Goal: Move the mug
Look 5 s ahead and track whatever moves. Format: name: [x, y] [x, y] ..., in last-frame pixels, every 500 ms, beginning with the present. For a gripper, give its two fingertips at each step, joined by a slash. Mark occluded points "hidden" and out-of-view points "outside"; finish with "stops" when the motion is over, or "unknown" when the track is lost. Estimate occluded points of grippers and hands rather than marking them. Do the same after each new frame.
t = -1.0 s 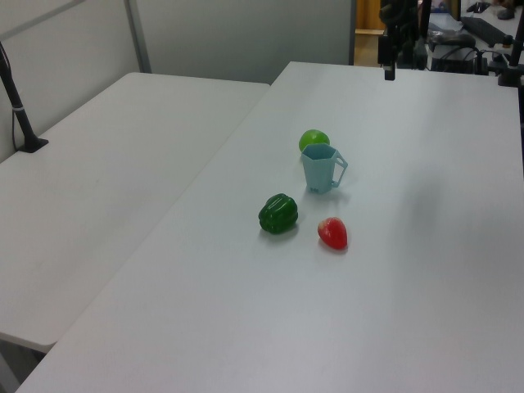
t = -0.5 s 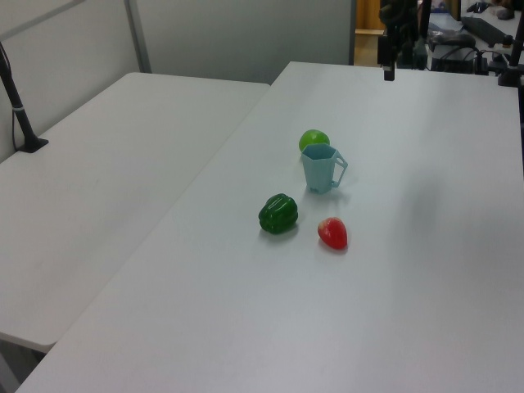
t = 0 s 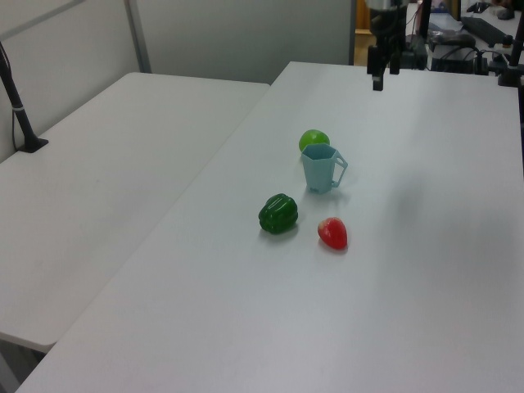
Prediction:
light blue hexagonal mug: [322, 167] [322, 167] [322, 167] [322, 167] [322, 167] [319, 166] [329, 162] [360, 166] [388, 174] [395, 176] [396, 176]
gripper: [392, 76]/[377, 91] [374, 105]/[361, 122] [360, 137]/[349, 154] [348, 158]/[341, 170] [346, 165]/[342, 174] [346, 168]/[343, 173] [351, 159]/[348, 164] [390, 166]/[388, 171] [424, 173]/[422, 178] [426, 172]/[421, 182] [415, 140]/[402, 159]

